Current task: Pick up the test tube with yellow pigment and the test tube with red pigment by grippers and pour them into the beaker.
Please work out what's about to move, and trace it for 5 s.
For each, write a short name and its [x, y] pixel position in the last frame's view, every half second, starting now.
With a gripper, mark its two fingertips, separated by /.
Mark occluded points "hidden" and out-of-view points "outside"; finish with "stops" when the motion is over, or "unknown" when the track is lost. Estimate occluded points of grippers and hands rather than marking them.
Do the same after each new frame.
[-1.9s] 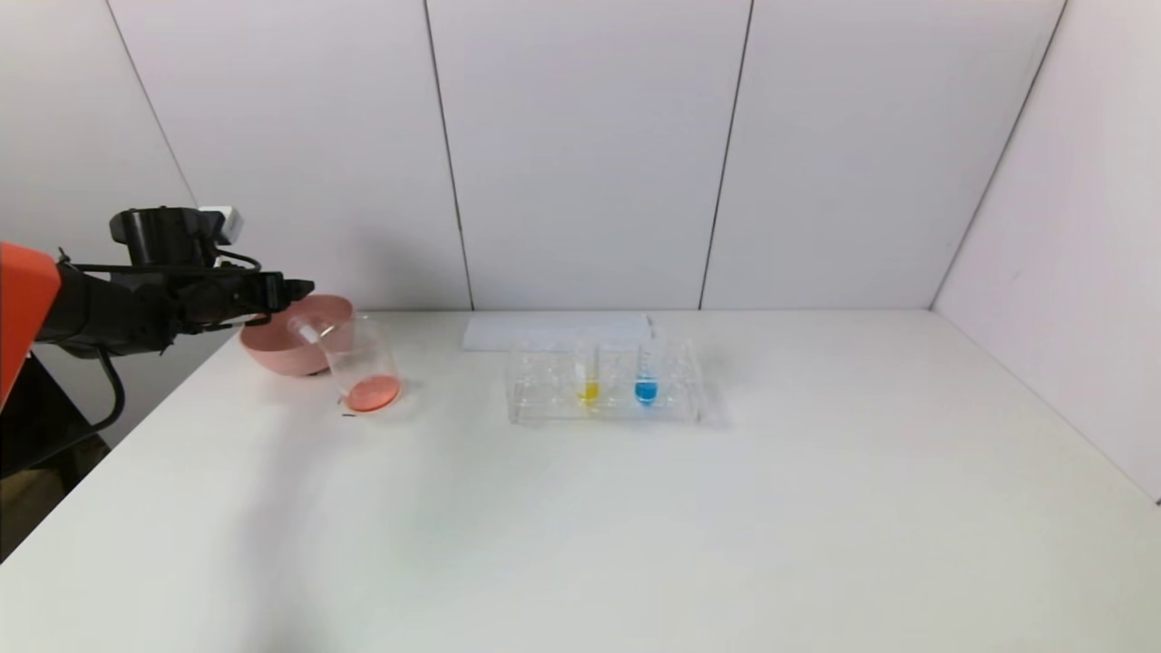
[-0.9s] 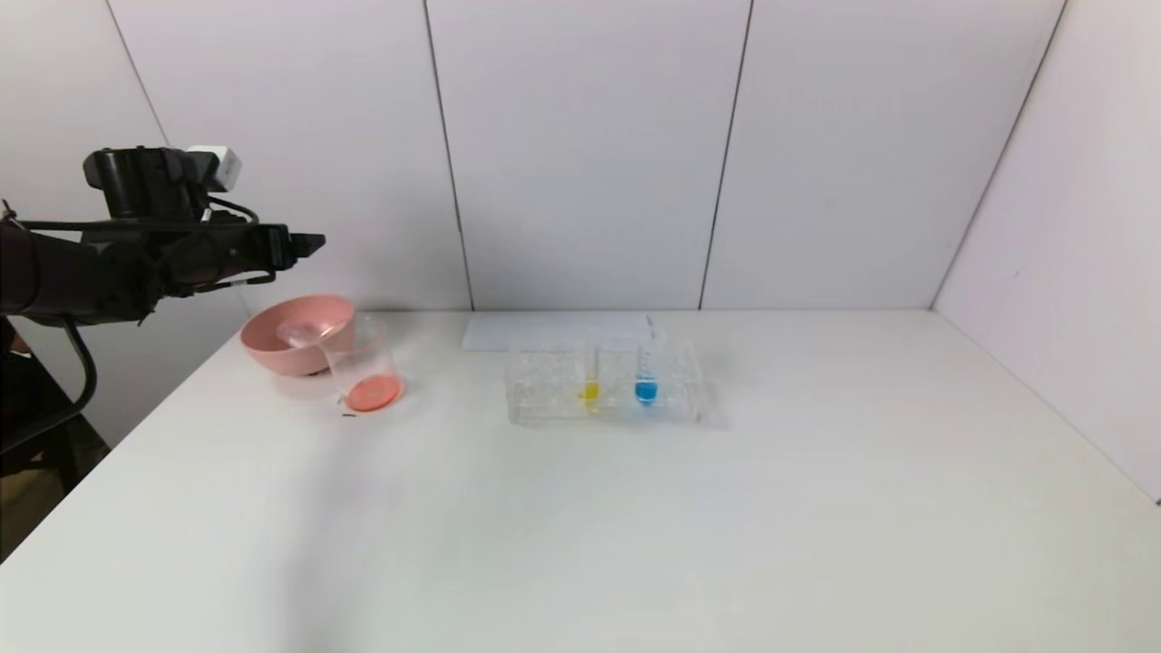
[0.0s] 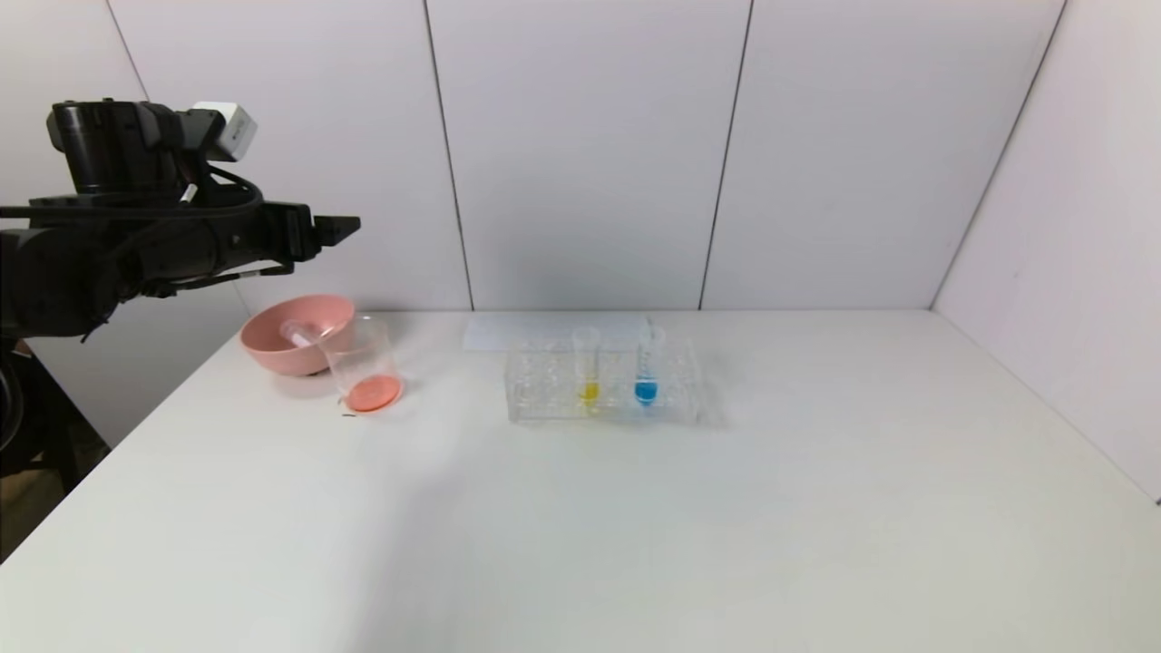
robot's left gripper: [269, 215]/[349, 220] [285, 239]/[370, 249] [299, 278]/[385, 296] [353, 301]/[437, 330] [452, 303]/[529, 330] [507, 330]/[578, 357] [530, 331]/[600, 352] [544, 335]/[614, 355] [549, 342]/[619, 359] stops

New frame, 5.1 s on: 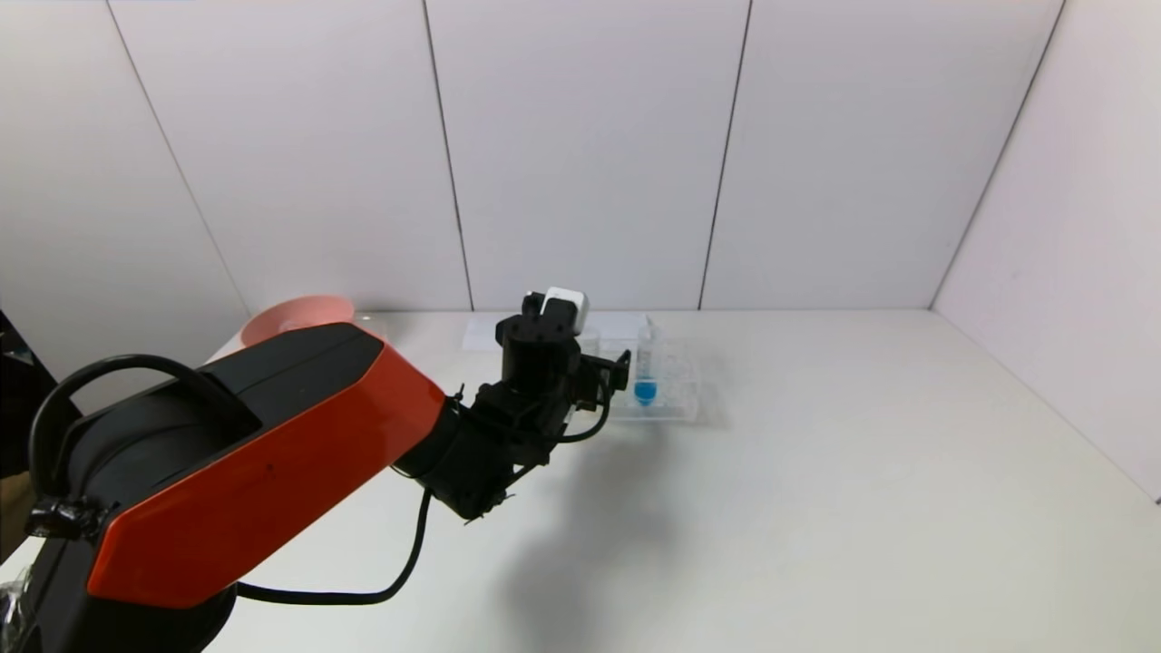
test tube with yellow pigment: [588, 370] [588, 370] [588, 370] [590, 370] [590, 367] [588, 356] [582, 340] [566, 307] [528, 265] [453, 236] [375, 223]
robot's left gripper: [556, 340]/[625, 355] [560, 342]/[627, 357] [584, 351]/[611, 357] [592, 353]/[611, 357] [591, 348]/[610, 353] [590, 332]/[610, 336] [586, 314]/[606, 318] [574, 280]/[597, 283] [543, 231]/[567, 235] [467, 199]/[493, 202] [387, 191]/[413, 194]

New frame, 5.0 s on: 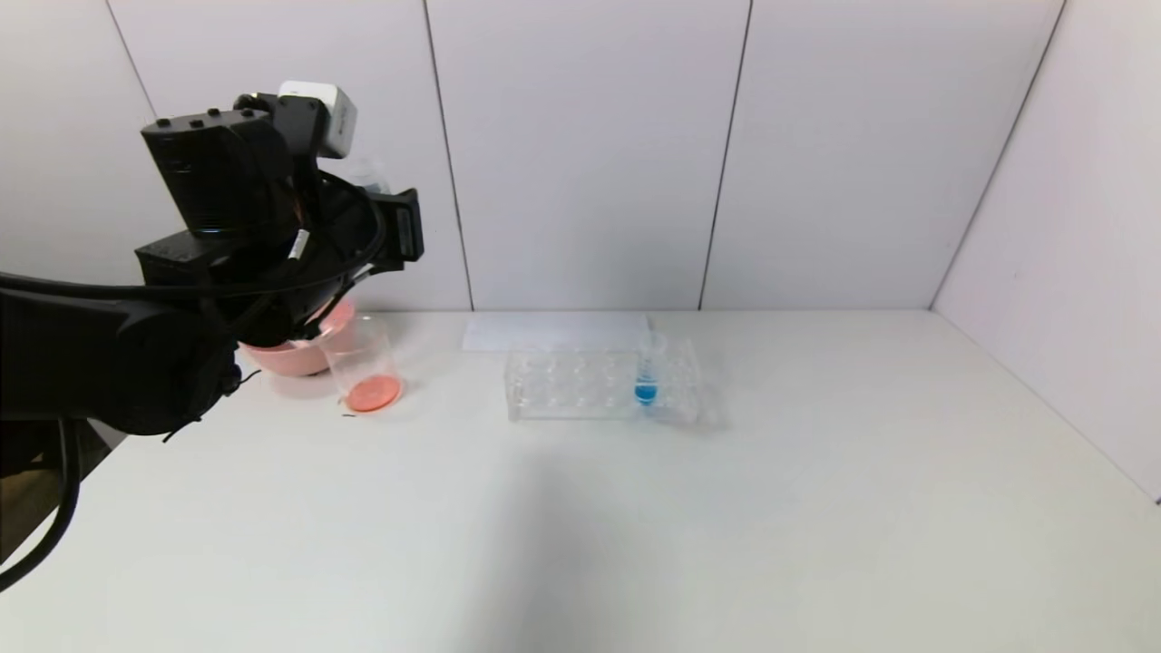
test tube with yellow pigment: [375, 223] [309, 231] [272, 238] [233, 255] [243, 275] [240, 298] [249, 303] [259, 309] [271, 315] [279, 319] [280, 321]
robot's left gripper: [387, 191]/[413, 194] [315, 204]/[341, 206] [272, 212]/[299, 214] [236, 229]/[262, 231] [250, 251]/[274, 252] [248, 272]/[271, 277] [260, 282]/[279, 290] [275, 282]/[292, 292] [287, 294]/[303, 304] [298, 298]/[312, 308] [304, 302]/[317, 314]

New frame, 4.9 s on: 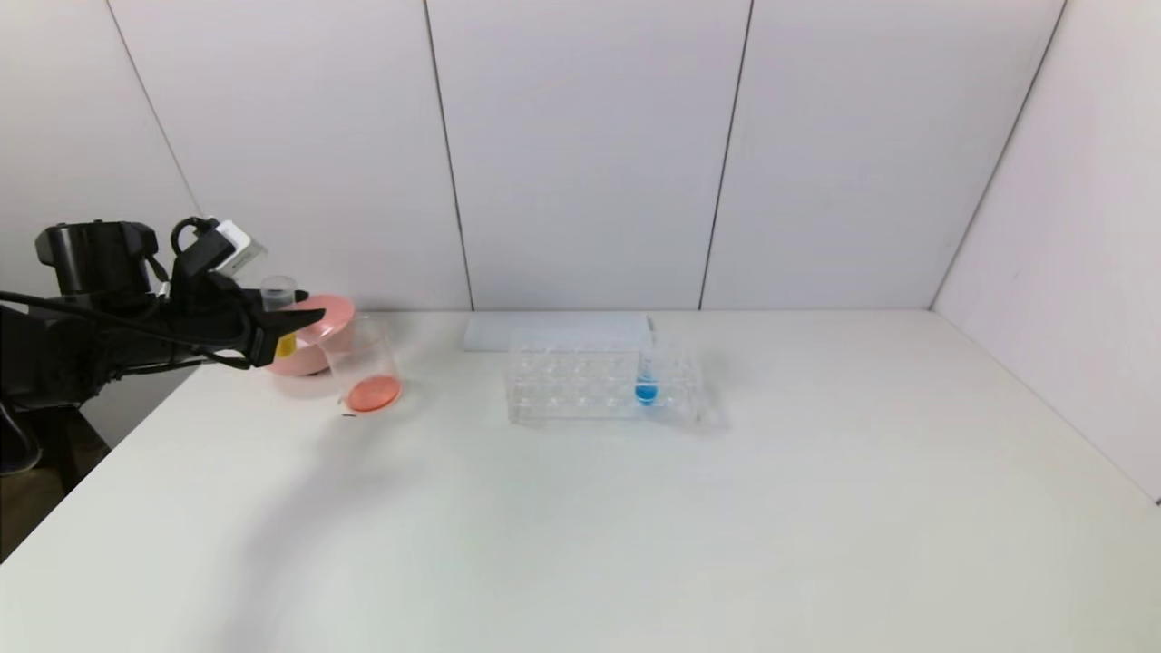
test tube with yellow pigment: [281, 321] [271, 323] [259, 332] [250, 334] [251, 338] [254, 341] [254, 341] [249, 341] [247, 341] [253, 338] [259, 335]
robot's left gripper: [303, 300]/[317, 312] [296, 304]/[307, 318] [290, 316]/[298, 333] [279, 320]/[282, 338] [286, 329]/[287, 347] [288, 335]/[288, 353] [289, 338]/[288, 356] [283, 337]/[282, 355] [283, 338]/[281, 357] [286, 338]/[284, 357] [298, 334]/[295, 353]

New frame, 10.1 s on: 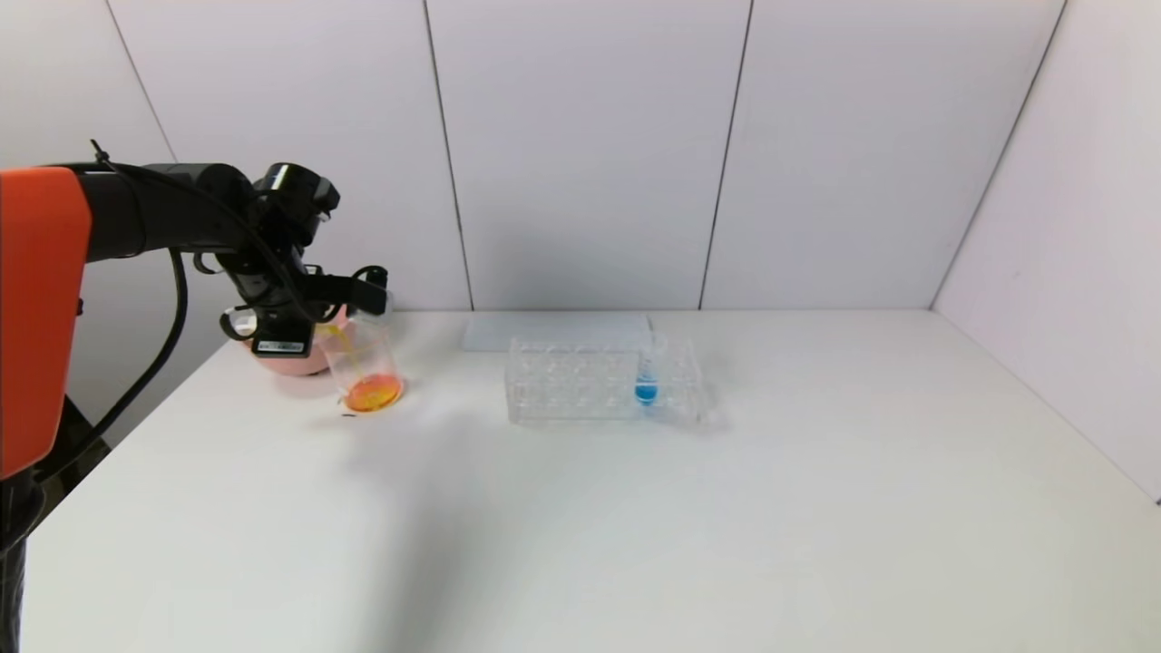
test tube with yellow pigment: [288, 325] [288, 325] [290, 323] [290, 323] [288, 324] [289, 324] [290, 323] [288, 322] [285, 310] [282, 281] [279, 259]
robot's left gripper: [306, 326]/[303, 345] [307, 324]/[304, 343] [309, 323]/[306, 342] [307, 323]/[304, 342] [301, 323]/[297, 342] [299, 321]/[294, 341] [300, 320]/[295, 340] [299, 320]/[294, 339] [298, 311]/[293, 330] [303, 284]/[309, 304] [291, 232]/[309, 248]

